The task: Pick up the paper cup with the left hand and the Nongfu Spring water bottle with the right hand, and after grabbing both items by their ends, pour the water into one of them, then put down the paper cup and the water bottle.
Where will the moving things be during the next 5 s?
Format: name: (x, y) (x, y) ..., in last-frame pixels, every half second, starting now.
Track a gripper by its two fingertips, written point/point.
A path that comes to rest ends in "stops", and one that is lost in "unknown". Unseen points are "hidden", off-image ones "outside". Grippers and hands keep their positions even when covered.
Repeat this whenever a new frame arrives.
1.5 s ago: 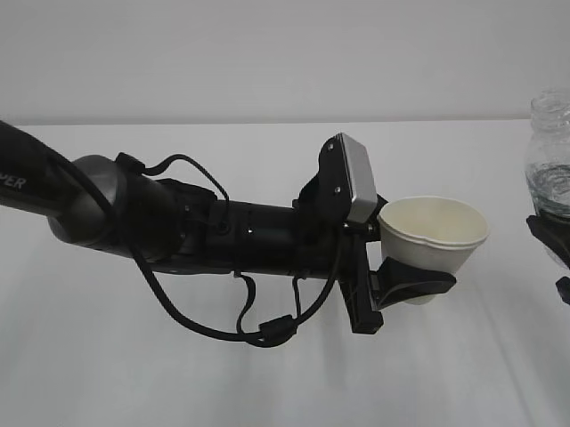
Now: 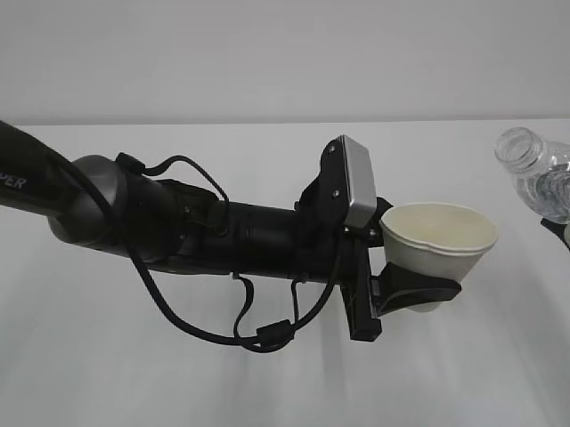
white paper cup: (436, 252) (438, 254) (439, 256) (441, 257) (445, 259) (447, 259) (444, 255) (443, 255) (442, 254) (442, 253) (449, 257)
clear plastic water bottle: (554, 182) (552, 188) (549, 193) (548, 198) (548, 197) (548, 193) stops
robot's left gripper: (444, 245)/(458, 286) (445, 249)/(457, 290) (445, 250)/(458, 292) (450, 250)/(462, 292) (458, 254)/(470, 298) (457, 251)/(470, 293) (452, 249)/(466, 289) (452, 249)/(465, 290) (451, 249)/(465, 289) (450, 246)/(465, 286) (462, 254)/(478, 296)
robot's right gripper: (551, 221)/outside (553, 222)/outside (555, 222)/outside (557, 222)/outside (563, 219)/outside (563, 211)/outside (564, 209)/outside (564, 204)/outside stops

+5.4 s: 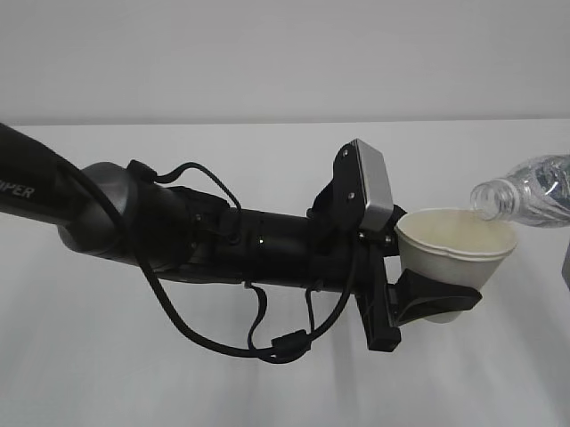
robot's right gripper: (565, 200)/outside (565, 200)/outside (566, 200)/outside (566, 198)/outside (567, 191)/outside stops

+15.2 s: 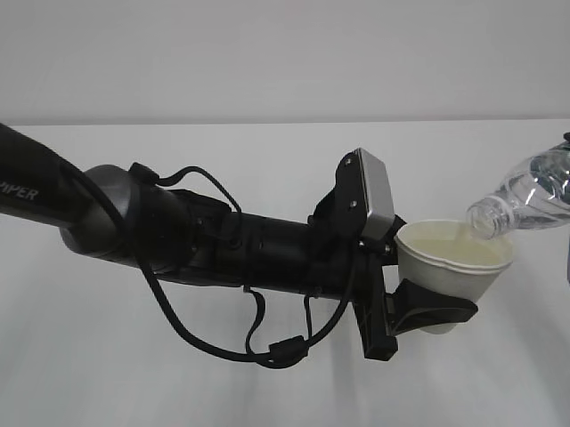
white paper cup: (452, 270) (452, 270) (452, 270) (452, 270) (452, 270) (452, 270) (451, 270) (451, 270) (446, 266) (436, 259) (435, 259)
clear plastic water bottle: (544, 190) (546, 182) (548, 173) (550, 164) (552, 151) (562, 112) (568, 103) (567, 133) (558, 139) (542, 156) (534, 174)
robot's left gripper: (460, 264)/(476, 307) (460, 264)/(476, 306) (460, 263)/(476, 305) (460, 263)/(476, 305) (460, 263)/(475, 304) (460, 263)/(475, 304) (460, 263)/(475, 304) (458, 263)/(474, 305) (457, 262)/(473, 303) (445, 252)/(460, 292) (440, 254)/(456, 293)
robot's right gripper: (568, 184)/outside (566, 185)/outside (561, 186)/outside (558, 185)/outside (555, 171)/outside (561, 141)/outside (561, 121)/outside (564, 111)/outside (532, 141)/outside (502, 164)/(541, 159) (491, 203)/(528, 200)

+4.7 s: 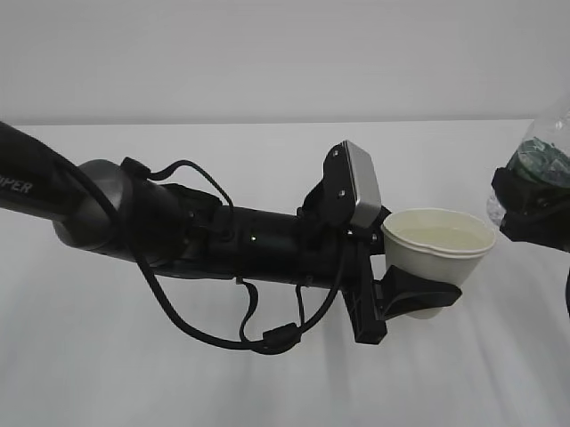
clear plastic water bottle: (538, 165) (531, 180) (519, 178) (511, 170) (503, 164) (496, 160) (485, 169) (482, 177) (480, 179) (474, 180) (467, 180)
robot's right gripper: (499, 178)/(537, 173) (486, 208)/(522, 205) (476, 204)/(511, 201) (468, 203)/(501, 200) (466, 183)/(499, 180) (459, 183)/(491, 180) (452, 189)/(483, 186) (450, 197)/(480, 194) (448, 196)/(481, 193) (434, 203)/(474, 193) (436, 208)/(475, 197)

